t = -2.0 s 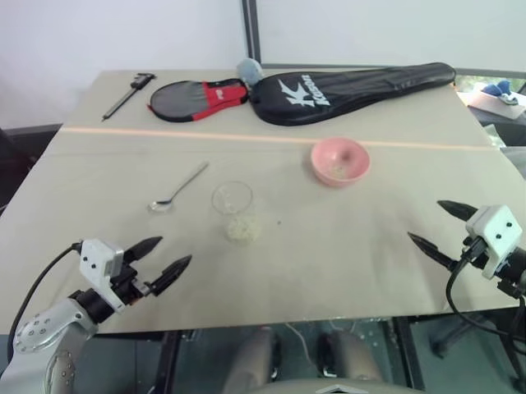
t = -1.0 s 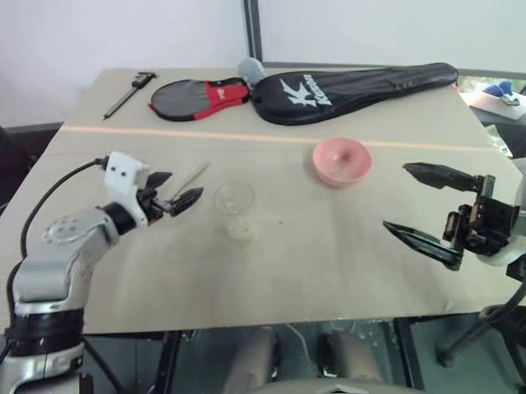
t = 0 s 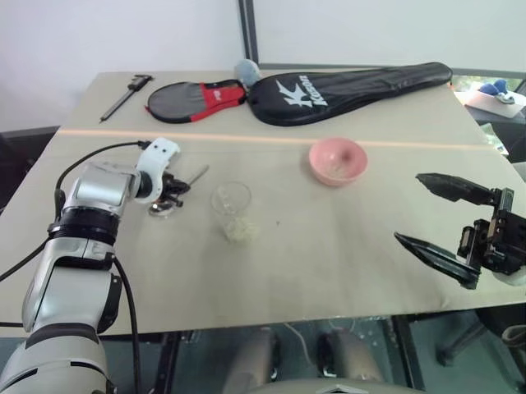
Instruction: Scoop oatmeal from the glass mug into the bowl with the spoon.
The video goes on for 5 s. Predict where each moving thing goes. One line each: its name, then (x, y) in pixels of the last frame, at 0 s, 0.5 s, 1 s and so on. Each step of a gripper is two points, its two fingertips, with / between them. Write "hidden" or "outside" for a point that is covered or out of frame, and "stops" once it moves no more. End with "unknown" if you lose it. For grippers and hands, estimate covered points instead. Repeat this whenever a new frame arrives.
metal spoon: (178, 191) (205, 98) (257, 65) (267, 83) (267, 81) (314, 53) (330, 77) (334, 80) (341, 82) (333, 81) (311, 82)
glass mug with oatmeal: (235, 212) (235, 212) (230, 212) (224, 213) (224, 213) (220, 216) (227, 213) (227, 213) (224, 213) (229, 189) (237, 154)
left gripper: (186, 184)/(191, 187) (203, 90)/(208, 98) (255, 62)/(258, 70) (268, 76)/(271, 85) (270, 76)/(274, 83) (191, 93)/(215, 111) (166, 199)/(187, 218) (208, 173)/(227, 197) (221, 178)/(228, 191) (218, 162)/(222, 167) (214, 131)/(218, 135)
right gripper: (394, 233)/(415, 176) (371, 106)/(416, 79) (279, 38)/(296, 34) (251, 44)/(275, 43) (268, 55)/(276, 52) (325, 24)/(332, 21) (343, 52)/(350, 49) (348, 55)/(356, 52) (355, 57)/(362, 53) (344, 55)/(352, 51) (315, 57)/(323, 53)

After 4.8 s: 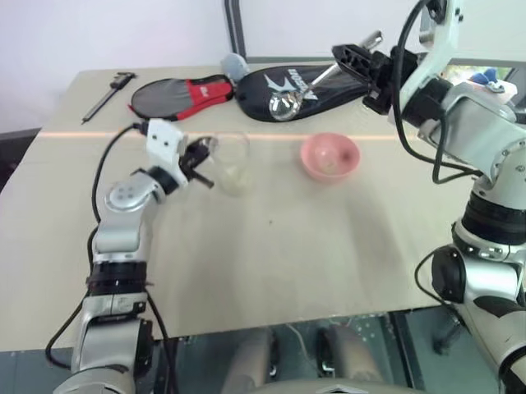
metal spoon: (323, 77) (293, 90) (277, 109) (274, 117) (275, 117) (289, 106) (314, 98) (313, 104) (307, 109) (310, 111) (319, 109)
glass mug with oatmeal: (231, 163) (246, 140) (255, 130) (256, 129) (257, 127) (257, 126) (270, 125) (282, 121) (284, 121) (283, 124) (282, 129)
left gripper: (210, 138)/(214, 143) (221, 120)/(225, 124) (229, 112)/(233, 117) (231, 110)/(235, 115) (232, 105)/(236, 109) (230, 104)/(234, 108) (245, 103)/(250, 107) (265, 99)/(269, 103) (268, 99)/(272, 103) (264, 102)/(268, 106) (262, 106)/(266, 110)
right gripper: (332, 49)/(339, 46) (290, 67)/(297, 65) (268, 91)/(274, 88) (266, 103)/(271, 99) (269, 104)/(275, 101) (291, 91)/(298, 88) (320, 83)/(326, 80) (306, 95)/(312, 92) (298, 100)/(304, 97) (312, 97)/(318, 93) (326, 93)/(333, 90)

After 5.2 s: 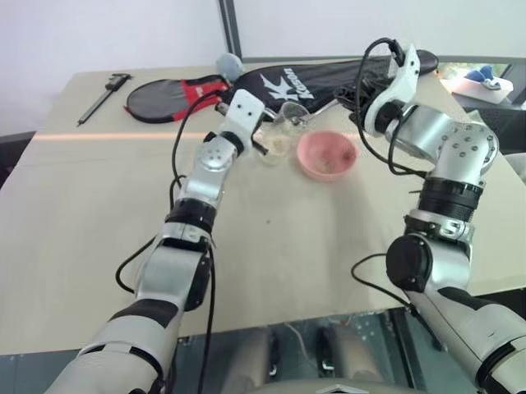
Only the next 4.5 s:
metal spoon: (333, 103) (352, 101) (366, 106) (368, 127) (356, 94) (303, 113) (257, 139) (210, 145) (202, 153) (205, 154)
glass mug with oatmeal: (282, 133) (285, 134) (280, 132) (274, 120) (263, 135) (270, 136) (245, 147) (205, 158) (196, 165) (200, 165)
left gripper: (265, 110)/(269, 114) (270, 110)/(274, 114) (265, 107)/(269, 111) (254, 96)/(258, 100) (242, 112)/(247, 116) (247, 116)/(251, 119) (219, 133)/(224, 135) (174, 154)/(182, 154) (156, 170)/(176, 168) (146, 179)/(180, 175)
right gripper: (333, 93)/(339, 89) (356, 90)/(363, 87) (369, 95)/(375, 92) (357, 118)/(363, 115) (355, 83)/(362, 80) (304, 97)/(311, 94) (295, 157)/(309, 140) (339, 220)/(363, 180) (360, 243)/(384, 200) (362, 245)/(386, 203)

